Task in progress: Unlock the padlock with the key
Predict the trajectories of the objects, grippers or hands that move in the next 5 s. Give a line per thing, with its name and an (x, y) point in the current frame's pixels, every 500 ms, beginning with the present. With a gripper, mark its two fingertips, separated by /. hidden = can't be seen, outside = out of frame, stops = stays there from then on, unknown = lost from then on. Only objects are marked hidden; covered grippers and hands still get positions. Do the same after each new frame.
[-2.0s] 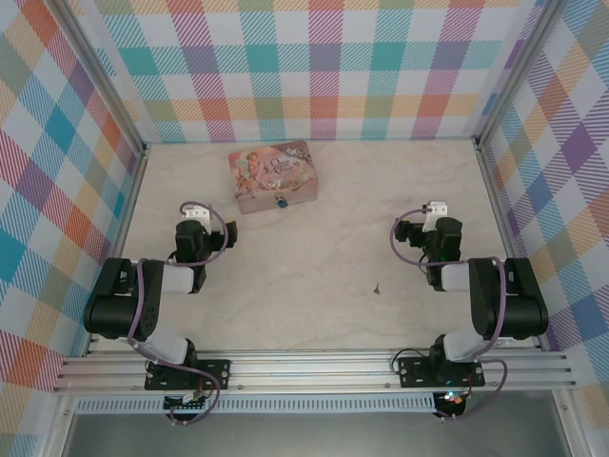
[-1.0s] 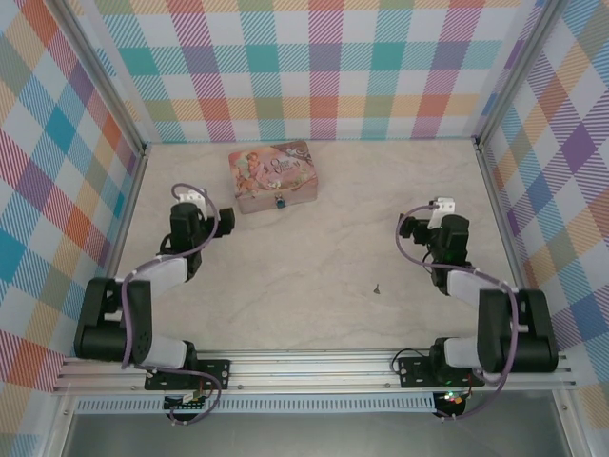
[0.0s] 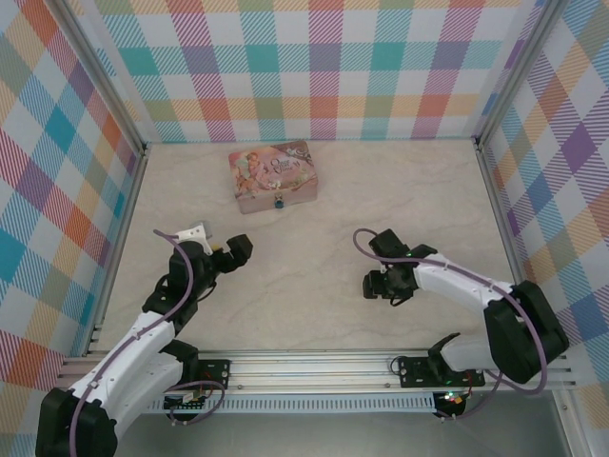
small metal key: hidden hidden hidden hidden (348, 251) (337, 243) (319, 236) (311, 235) stops
robot's left gripper: (220, 247)/(246, 238) (224, 248)/(250, 239) (225, 247)/(252, 239) (232, 245)/(258, 236) (266, 223)/(286, 213) (301, 233)/(309, 213) (311, 241)/(311, 219) (316, 241)/(314, 222) stops
robot's right gripper: (370, 292)/(390, 292) (370, 291)/(381, 290) (375, 290)/(377, 290) (373, 288)/(373, 288) (356, 252)/(356, 252) (341, 235)/(341, 235) (319, 228)/(320, 228) (309, 229)/(310, 229) (318, 232)/(318, 231) (316, 232)/(317, 231) (312, 229)/(312, 229)

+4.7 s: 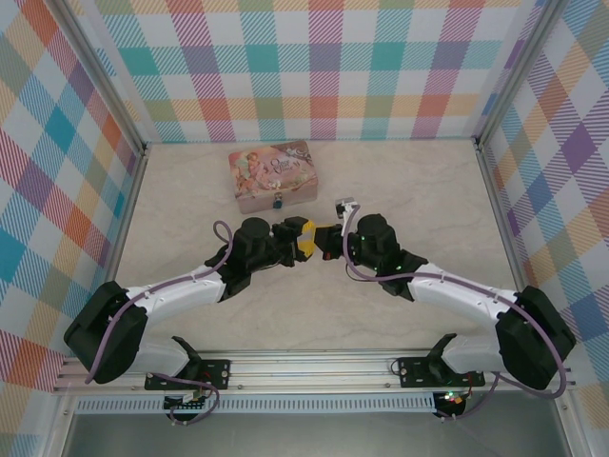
small metal key: (311, 235) (311, 236) (312, 236) (312, 237) (314, 239) (314, 235) (312, 227) (311, 222) (312, 221) (312, 222) hidden
robot's left gripper: (315, 241)/(313, 225) (315, 242)/(313, 224) (315, 240)/(314, 223) (316, 239)/(315, 227) (315, 236)/(315, 232) (313, 235)/(313, 234) (306, 208)/(306, 208) (313, 204)/(313, 204) stops
robot's right gripper: (313, 230)/(313, 230) (312, 229)/(312, 229) (311, 228)/(312, 228) (314, 233)/(314, 233) (316, 235)/(317, 235) (321, 239)/(325, 237) (325, 236)/(336, 232) (317, 232)/(321, 226) (314, 222)/(315, 219) stops

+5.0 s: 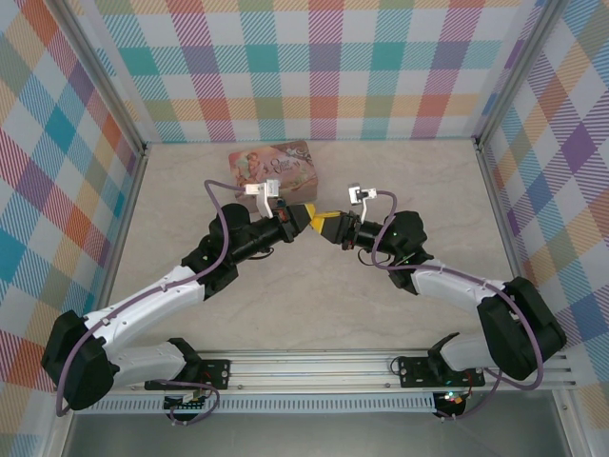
small metal key: hidden hidden hidden hidden hidden hidden hidden (340, 239) (361, 252) (366, 253) (377, 250)
robot's left gripper: (314, 208)/(314, 208) (313, 208)/(313, 208) (312, 208)/(312, 208) (311, 209)/(312, 209) (311, 208)/(311, 208) (310, 207)/(310, 207) (302, 211)/(312, 210) (276, 182)/(309, 179) (304, 179)/(334, 182) (308, 177)/(337, 181) (304, 191)/(334, 196)
robot's right gripper: (312, 220)/(312, 218) (311, 221)/(311, 220) (309, 223)/(309, 222) (308, 223)/(308, 223) (308, 224)/(308, 223) (309, 225)/(309, 224) (311, 226)/(311, 226) (346, 251)/(346, 251) (364, 261)/(364, 261) (366, 262)/(366, 262) (378, 257)/(379, 257)

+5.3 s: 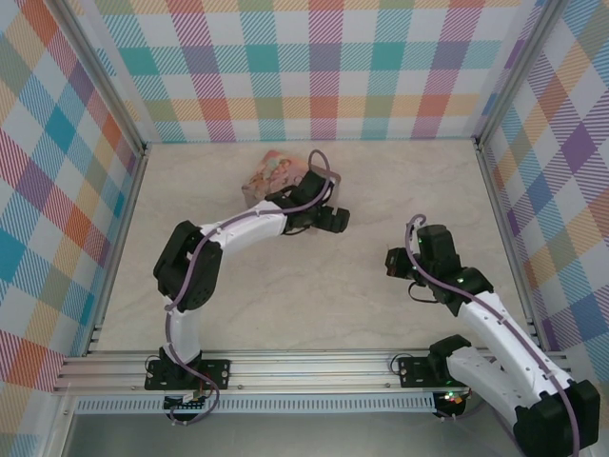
pink illustrated tin box: (291, 189) (318, 212) (329, 221) (331, 223) (331, 224) (331, 225) (331, 225) (334, 222) (335, 221) stops
small metal key: (388, 248) (402, 246) (405, 247) (396, 243) (384, 238) (371, 233) (354, 229) stops
robot's left gripper: (311, 211)/(341, 220) (327, 244)/(358, 257) (352, 249)/(383, 263) (349, 246)/(379, 261) (303, 233)/(332, 244) (303, 252)/(325, 264) (305, 254)/(327, 268) (312, 250)/(330, 262) (320, 251)/(334, 260) (322, 250)/(331, 254) (322, 248)/(330, 250)
robot's right gripper: (388, 256)/(389, 256) (401, 256)/(402, 256) (406, 256)/(406, 256) (408, 258)/(408, 258) (394, 253)/(394, 253) (371, 243)/(372, 243) (354, 233)/(355, 234) stops

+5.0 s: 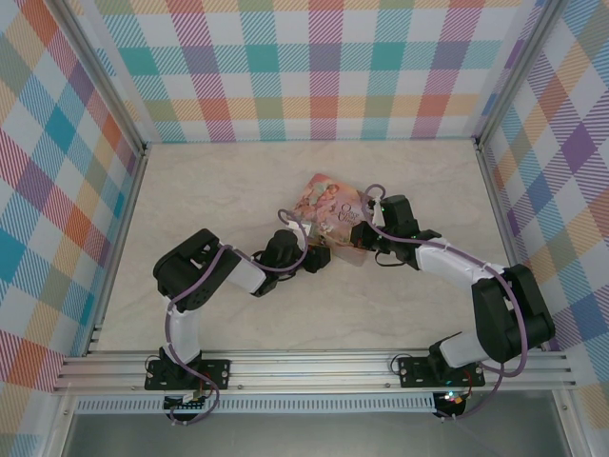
small metal key: (353, 227) (358, 231) (362, 237) (357, 249) (353, 262) (348, 256) (345, 252) (344, 251) (343, 250) (342, 248) (342, 244)
robot's left gripper: (322, 248)/(330, 250) (321, 247)/(328, 248) (322, 248)/(328, 248) (327, 247)/(332, 246) (329, 248)/(334, 246) (333, 250)/(338, 248) (333, 251)/(338, 249) (334, 251)/(339, 249) (335, 250)/(339, 248) (334, 249)/(339, 247) (335, 244)/(339, 241)
robot's right gripper: (351, 236)/(351, 236) (352, 236)/(352, 236) (361, 252)/(362, 252) (357, 272)/(357, 272) (352, 273)/(352, 273) (346, 266)/(347, 266) (346, 264)/(346, 263) (344, 261)/(344, 260) (344, 258)/(344, 258) (344, 256)/(344, 255) (342, 249)/(342, 249)

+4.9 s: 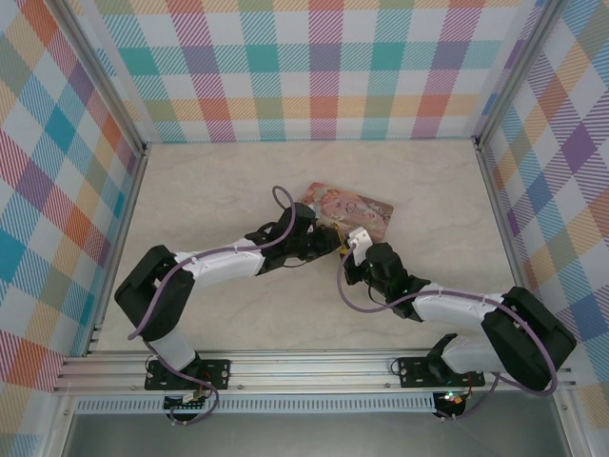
small metal key: (342, 245) (342, 243) (342, 242) (342, 244) (343, 248) (345, 257) stops
robot's left gripper: (335, 244)/(340, 242) (335, 243)/(339, 241) (335, 242)/(339, 240) (335, 243)/(339, 240) (336, 251)/(342, 247) (327, 254)/(341, 246) (319, 251)/(329, 245) (328, 256)/(336, 249) (334, 256)/(340, 251) stops
robot's right gripper: (342, 250)/(343, 250) (342, 248)/(342, 248) (341, 246)/(341, 245) (340, 246)/(341, 246) (343, 254)/(343, 254) (345, 265)/(345, 265) stops

